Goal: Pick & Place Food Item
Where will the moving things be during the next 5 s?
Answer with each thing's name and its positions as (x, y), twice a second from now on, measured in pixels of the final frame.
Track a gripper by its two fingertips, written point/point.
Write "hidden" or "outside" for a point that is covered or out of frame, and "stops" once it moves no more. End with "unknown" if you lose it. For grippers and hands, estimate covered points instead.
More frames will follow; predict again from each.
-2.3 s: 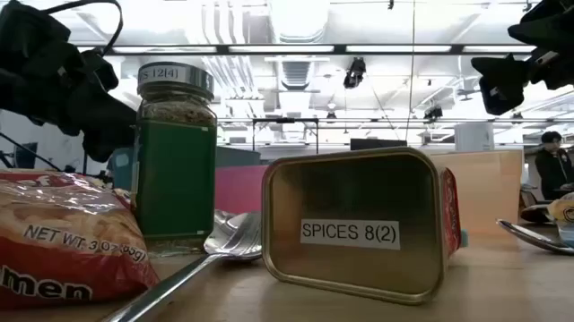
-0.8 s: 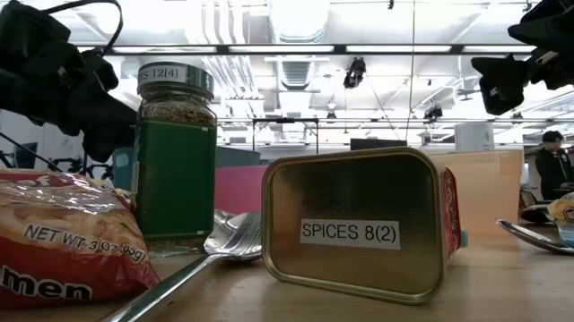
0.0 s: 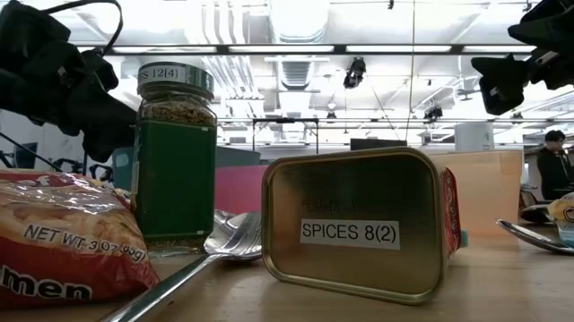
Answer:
robot's left gripper: (151, 142)/(143, 125) (151, 142)/(143, 125) (152, 139)/(141, 127) (154, 134)/(152, 107) (121, 154)/(125, 126) (124, 164)/(124, 144) (121, 186)/(122, 168) (122, 207)/(123, 196) (128, 204)/(125, 191) (140, 214)/(139, 205) (139, 226)/(138, 221)
robot's right gripper: (509, 35)/(474, 64) (509, 35)/(474, 64) (509, 35)/(474, 64) (509, 35)/(474, 64) (509, 39)/(473, 61) (505, 37)/(473, 40) (483, 6)/(459, 34) stops

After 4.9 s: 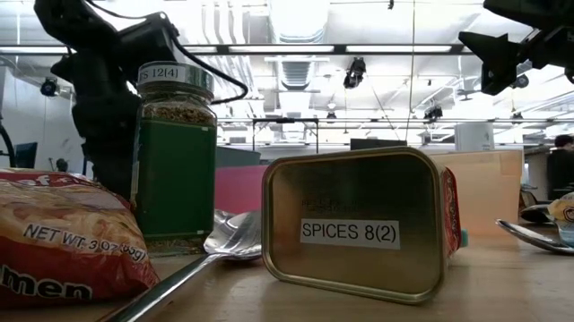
orange ramen packet: (86, 207) (82, 198) (68, 199) (94, 179) (120, 159) (135, 119) (143, 82) (142, 85) (148, 111) (155, 134) (152, 153)
robot's left gripper: (138, 223)/(137, 216) (138, 222)/(138, 221) (121, 218)/(121, 218) (139, 157)/(139, 156) (156, 122)/(156, 121) (171, 85)/(171, 84) (162, 51)/(162, 50) (160, 60)/(160, 59) (165, 84)/(165, 85) (178, 112)/(178, 112) (167, 133)/(167, 133)

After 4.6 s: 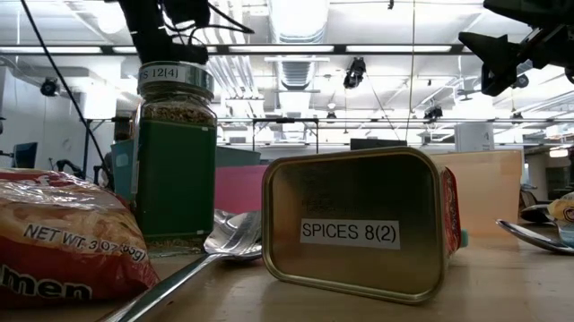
orange ramen packet: (156, 139) (151, 157) hidden hidden hidden hidden hidden hidden hidden hidden hidden
teal plastic bin: (185, 186) (183, 186) (165, 185) (161, 185) (157, 184) stops
robot's left gripper: (179, 116)/(179, 116) (160, 137)/(160, 137) (151, 155)/(151, 155) (151, 159)/(151, 159) (140, 175)/(140, 175) (141, 176)/(141, 176) (141, 175)/(141, 176) (141, 175)/(141, 176) (141, 172)/(141, 175) (145, 161)/(145, 163) (136, 145)/(141, 146)

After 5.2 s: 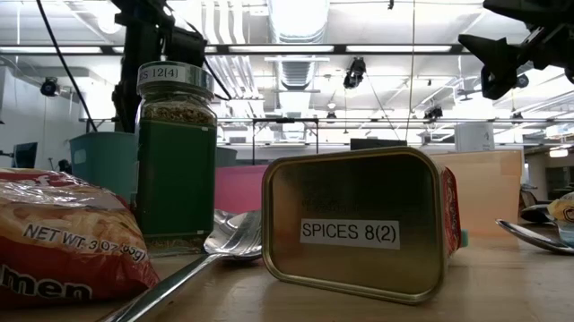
robot's left gripper: (130, 138)/(135, 140) (136, 108)/(142, 106) (131, 89)/(135, 81) (133, 84)/(133, 73) (141, 133)/(139, 139) (141, 156)/(129, 167) (131, 187)/(106, 198) (134, 204)/(121, 213) (142, 207)/(132, 213) (132, 221)/(123, 226) (129, 224)/(129, 225)

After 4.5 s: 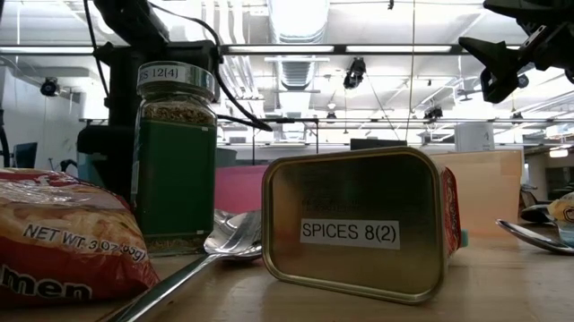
metal spoon: hidden hidden hidden hidden hidden (188, 99) (228, 128) (251, 159) hidden hidden hidden
teal plastic bin: (156, 185) (156, 185) (156, 185) (156, 185) (156, 185) (156, 185) (156, 185) (156, 185) (153, 184) (144, 179) (139, 182)
robot's left gripper: (132, 221)/(123, 226) (129, 224)/(129, 225) (136, 207)/(136, 207) (146, 167)/(146, 167) (170, 120)/(170, 120) (215, 80)/(215, 80) (257, 115)/(257, 115) (267, 153)/(267, 153) (265, 179)/(265, 179) (262, 192)/(262, 192) (261, 184)/(261, 184)

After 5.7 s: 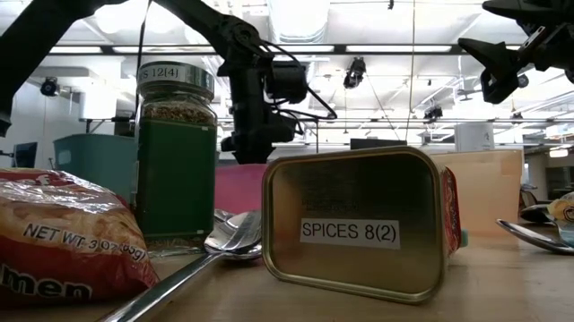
robot's left gripper: (258, 185)/(258, 185) (264, 193)/(264, 193) (258, 205)/(258, 205) (256, 206)/(256, 206) (244, 202)/(251, 205) (251, 165)/(260, 166) (249, 119)/(257, 118) (204, 129)/(210, 124) (204, 122)/(206, 120) (202, 128)/(204, 127) (202, 129)/(204, 128)
robot's right gripper: (482, 9)/(458, 42) (482, 9)/(458, 42) (482, 10)/(458, 43) (481, 13)/(458, 46) (481, 13)/(458, 46) (481, 13)/(458, 43) (483, 0)/(459, 32) (452, 22)/(446, 49) (440, 65)/(453, 83) (504, 114)/(529, 116) (529, 140)/(555, 147)

